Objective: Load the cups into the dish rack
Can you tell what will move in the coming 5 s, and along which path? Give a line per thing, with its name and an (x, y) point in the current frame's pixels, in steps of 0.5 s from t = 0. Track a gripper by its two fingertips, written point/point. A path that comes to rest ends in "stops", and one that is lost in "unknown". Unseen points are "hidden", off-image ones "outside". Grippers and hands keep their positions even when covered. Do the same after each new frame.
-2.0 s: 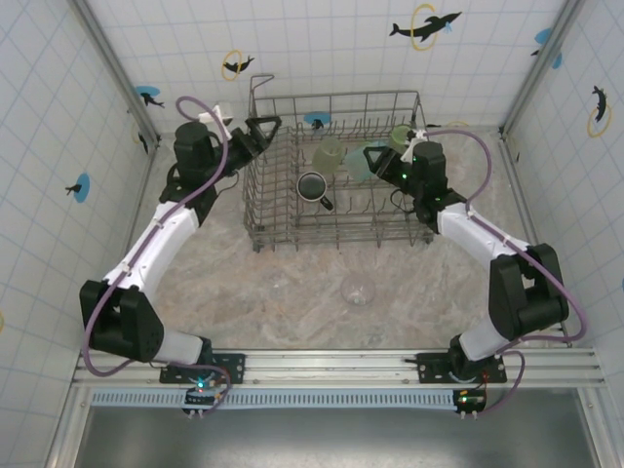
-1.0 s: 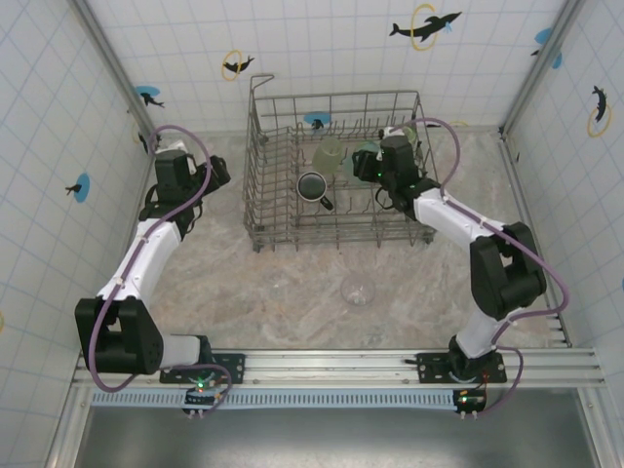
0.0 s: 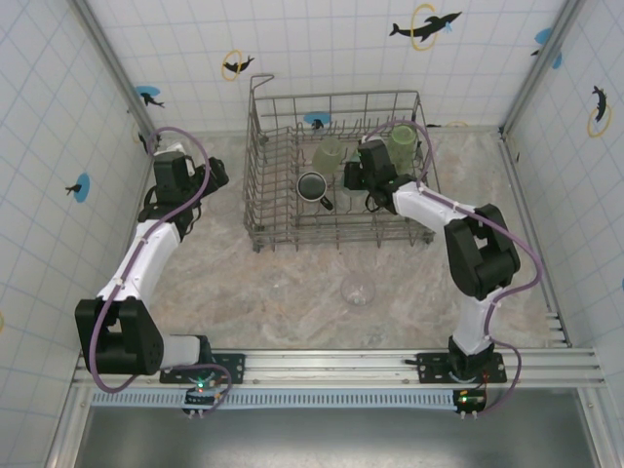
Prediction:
clear plastic cup: (222, 198) (222, 198) (222, 198) (222, 198) (222, 198) (222, 198) (222, 198) (219, 193) (213, 185) (208, 178) (216, 166)
robot's left gripper: (191, 179)/(220, 163) (191, 179)/(220, 164) (187, 180)/(217, 164) (181, 193)/(211, 175) (191, 214)/(218, 195) (196, 223)/(219, 206) (201, 222)/(217, 210) (207, 215)/(207, 214) (201, 206)/(202, 206) (200, 193)/(200, 192) (207, 175)/(207, 175)
robot's right gripper: (347, 169)/(368, 169) (343, 172)/(369, 172) (347, 177)/(377, 177) (360, 185)/(394, 186) (372, 201)/(404, 202) (377, 205)/(408, 206) (377, 204)/(408, 206) (378, 203)/(408, 205) (377, 203)/(407, 205) stops

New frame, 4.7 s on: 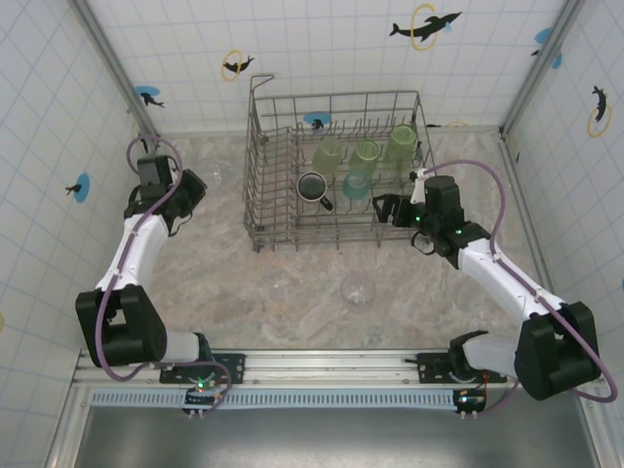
clear plastic cup: (206, 175) (224, 161) (241, 147) (259, 134) (285, 138) (302, 141) (310, 141) (316, 141) (317, 142) (317, 155) (318, 167)
robot's left gripper: (203, 185)/(203, 185) (209, 167)/(209, 166) (215, 150)/(215, 150) (246, 145)/(246, 145) (274, 151)/(274, 151) (290, 154)/(291, 154) (299, 154)/(299, 153) (308, 154)/(309, 154) (309, 156)/(310, 144) (279, 146)/(288, 126) (204, 149)/(222, 125)
robot's right gripper: (374, 201)/(404, 204) (372, 199)/(402, 202) (371, 199)/(402, 202) (361, 196)/(390, 199) (349, 172)/(368, 175) (342, 144)/(349, 153) (334, 132)/(335, 146) (327, 128)/(325, 141) (328, 130)/(326, 140) (334, 131)/(340, 140) (319, 154)/(334, 158)

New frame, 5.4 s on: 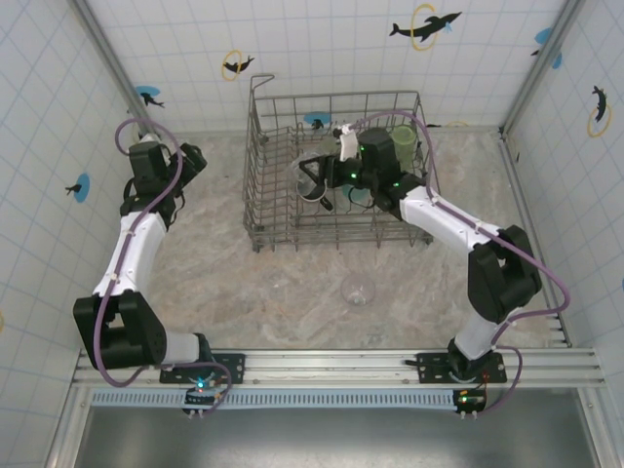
clear plastic cup: (307, 169) (293, 186) (286, 199) (277, 206) (269, 213) stops
robot's left gripper: (173, 172)/(197, 150) (156, 197)/(183, 176) (156, 192)/(183, 173) (159, 193)/(186, 174) (160, 193)/(187, 173) (161, 193)/(187, 173) (160, 193)/(186, 174) (158, 198)/(184, 177) (156, 215)/(180, 192) (156, 220)/(174, 192) (157, 213)/(171, 184)
robot's right gripper: (302, 164)/(319, 160) (283, 186)/(299, 176) (275, 199)/(289, 187) (262, 204)/(276, 191) (258, 219)/(271, 203) (257, 219)/(275, 198) (258, 217)/(279, 194) (271, 208)/(294, 186) (304, 218)/(330, 198) (339, 225)/(368, 207) (341, 229)/(370, 213)

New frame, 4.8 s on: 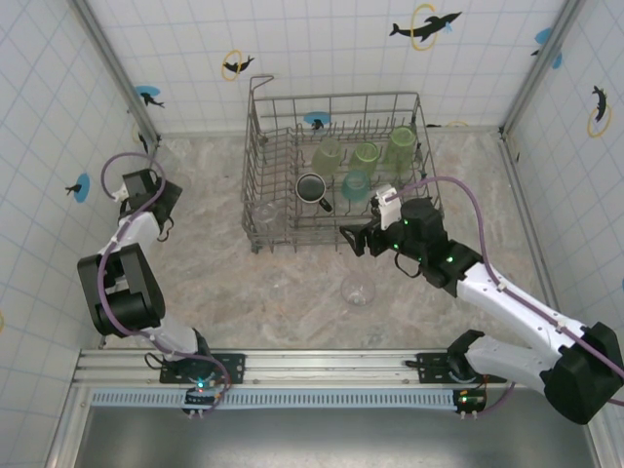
clear plastic cup: (175, 185) (175, 185) (175, 185) (175, 186) (175, 186) (178, 182) (183, 175) (189, 168) (202, 160) (216, 152) (230, 143)
robot's left gripper: (155, 216)/(170, 188) (162, 216)/(170, 188) (166, 218)/(173, 193) (165, 208)/(169, 192) (170, 203)/(171, 202) (176, 210)/(176, 209) (186, 206)/(186, 205) (194, 188)/(194, 187) (193, 185)/(193, 184) (206, 179)/(206, 177) (226, 157)/(226, 155)
robot's right gripper: (342, 228)/(370, 211) (341, 229)/(370, 213) (341, 229)/(370, 214) (341, 229)/(369, 214) (340, 230)/(369, 215) (339, 230)/(368, 215) (336, 226)/(364, 212) (329, 221)/(357, 208) (322, 214)/(350, 202) (323, 213)/(351, 202) (333, 198)/(358, 192)

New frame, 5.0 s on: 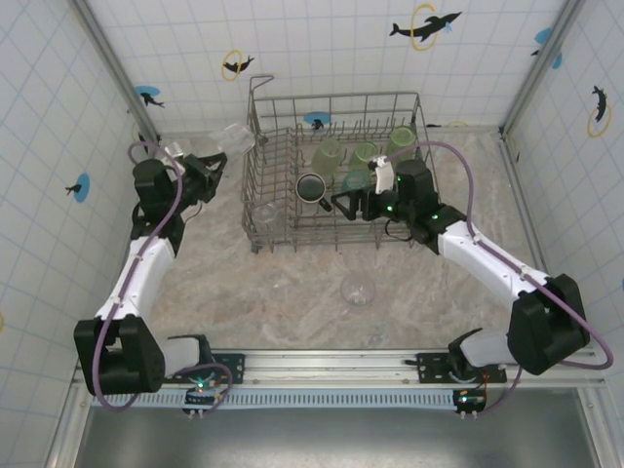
clear plastic cup: (230, 143) (273, 137) (307, 147) (313, 144) (317, 144) (321, 144) (322, 144) (326, 141) (319, 142) (306, 143) (279, 151)
robot's left gripper: (226, 157)/(226, 156) (267, 150)/(268, 149) (300, 160)/(301, 159) (307, 156)/(307, 155) (315, 158)/(316, 156) (319, 157)/(320, 156) (317, 160)/(319, 147) (303, 161)/(313, 141) (256, 143)/(271, 122) (205, 147)/(231, 127) (198, 185)/(226, 167)
robot's right gripper: (333, 198)/(358, 192) (342, 172)/(360, 173) (339, 154)/(347, 161) (337, 145)/(339, 156) (334, 136)/(332, 147) (335, 130)/(330, 138) (336, 130)/(331, 137) (341, 126)/(340, 133) (340, 130)/(344, 138) (314, 128)/(325, 132) (281, 138)/(298, 135)

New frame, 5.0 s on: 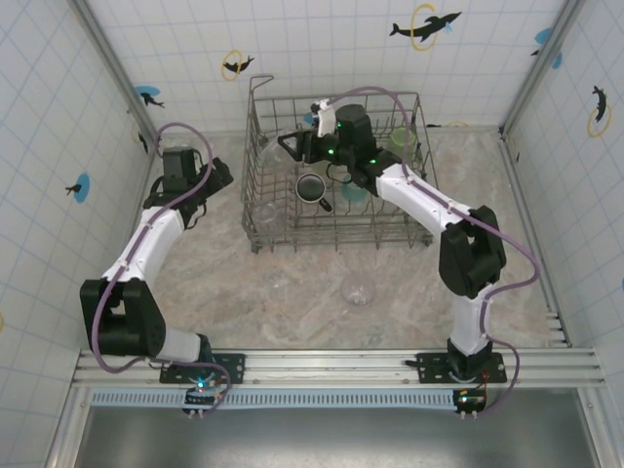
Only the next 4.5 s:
clear plastic cup: (279, 151) (269, 167) (267, 176) (265, 183) (265, 186) stops
robot's left gripper: (198, 185)/(225, 167) (187, 190)/(214, 172) (186, 190)/(214, 171) (187, 189)/(214, 171) (187, 189)/(214, 171) (188, 189)/(215, 171) (186, 187)/(214, 168) (186, 183)/(214, 166) (219, 180)/(245, 166) (270, 199)/(300, 193)
robot's right gripper: (281, 139)/(298, 135) (263, 158)/(282, 150) (262, 170)/(280, 159) (257, 179)/(275, 167) (258, 183)/(275, 171) (254, 181)/(276, 165) (258, 174)/(287, 160) (282, 164)/(314, 152) (320, 169)/(353, 163) (347, 178)/(380, 176)

